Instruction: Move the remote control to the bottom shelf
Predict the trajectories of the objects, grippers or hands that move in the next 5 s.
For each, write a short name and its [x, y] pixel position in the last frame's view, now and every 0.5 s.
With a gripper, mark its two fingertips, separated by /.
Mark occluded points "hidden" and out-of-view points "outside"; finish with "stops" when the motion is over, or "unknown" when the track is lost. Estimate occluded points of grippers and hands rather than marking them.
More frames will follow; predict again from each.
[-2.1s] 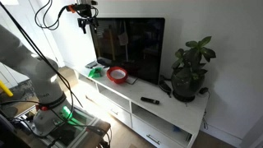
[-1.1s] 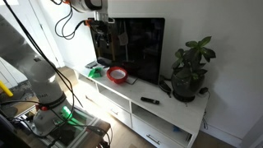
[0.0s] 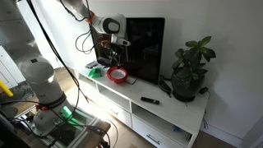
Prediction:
gripper: [119, 69]/[113, 65] [122, 72]/[118, 68] [134, 84]/[133, 78] [136, 86]/[135, 80] [142, 90]/[143, 84] [145, 97]/[146, 91] [146, 100]/[147, 94] [146, 101]/[147, 95] stops

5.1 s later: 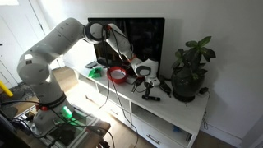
black remote control: [151, 98] [152, 101] [152, 106] [150, 114] [148, 120] [148, 121] [145, 123] [141, 128] [143, 130] [145, 127] [146, 123]
gripper: [147, 100]/[148, 97] [147, 102]/[148, 100] [147, 106]/[148, 104] [144, 114]/[145, 112] [141, 121]/[143, 118] [141, 120]/[144, 117] [139, 121]/[142, 118] [135, 129]/[137, 126] [138, 131]/[139, 127] [140, 128]/[141, 124] [140, 124]/[142, 120]

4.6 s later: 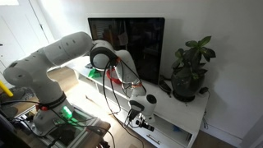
black remote control: [145, 126] [146, 122] hidden hidden hidden hidden hidden hidden [151, 121] stops
gripper: [140, 127]/[141, 123] [140, 124]/[142, 120] [142, 123]/[143, 118] [143, 121]/[144, 117] [144, 122]/[145, 118] [144, 122]/[146, 118] [144, 122]/[146, 118] stops

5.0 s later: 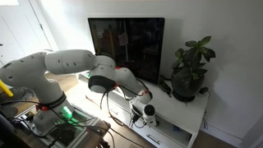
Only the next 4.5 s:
gripper: [146, 121]/[148, 117] [145, 122]/[148, 116] [145, 123]/[149, 114] [147, 124]/[150, 115] [144, 128]/[147, 118] [144, 128]/[147, 118] [142, 130]/[143, 119] [143, 127]/[141, 117] [143, 121]/[140, 113] [144, 116]/[140, 107]

